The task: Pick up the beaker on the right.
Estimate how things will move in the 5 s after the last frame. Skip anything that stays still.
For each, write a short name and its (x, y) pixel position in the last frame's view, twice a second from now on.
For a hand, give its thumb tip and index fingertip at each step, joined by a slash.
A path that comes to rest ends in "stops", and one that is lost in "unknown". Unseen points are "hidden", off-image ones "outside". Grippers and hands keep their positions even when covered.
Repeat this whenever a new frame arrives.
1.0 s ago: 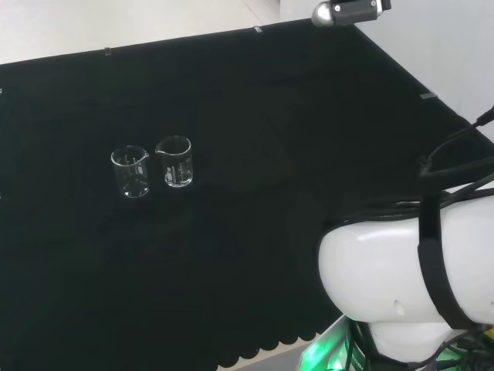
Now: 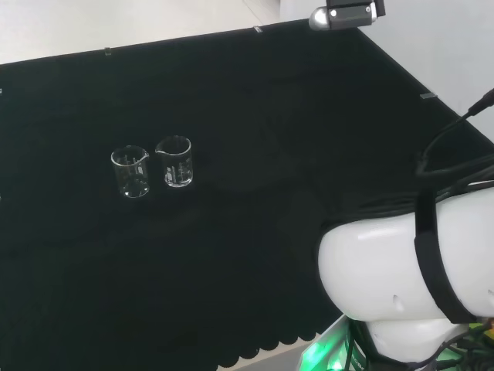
black and white robot hand: outside outside (257, 19)/(269, 1) (255, 37)/(264, 17) (250, 59)/(256, 36) (241, 80)/(244, 53) (232, 101)/(233, 71) (225, 114)/(223, 82) (218, 124)/(213, 93) (210, 135)/(203, 102) (201, 144)/(193, 110)

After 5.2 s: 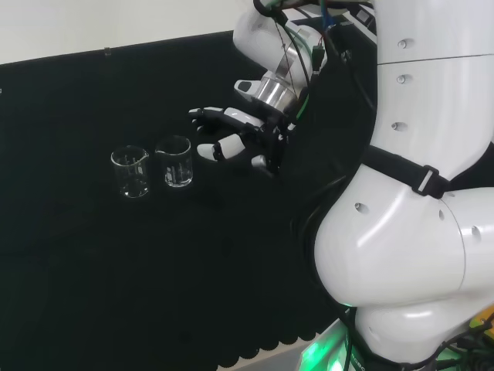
black and white robot hand: (198, 148)/(189, 114) (192, 156)/(183, 119) (186, 161)/(179, 123) (180, 164)/(173, 124) (176, 166)/(167, 128) (172, 166)/(164, 130) (170, 166)/(161, 131) (168, 168)/(160, 134) (166, 170)/(159, 139) (163, 168)/(161, 141) (162, 164)/(168, 142)

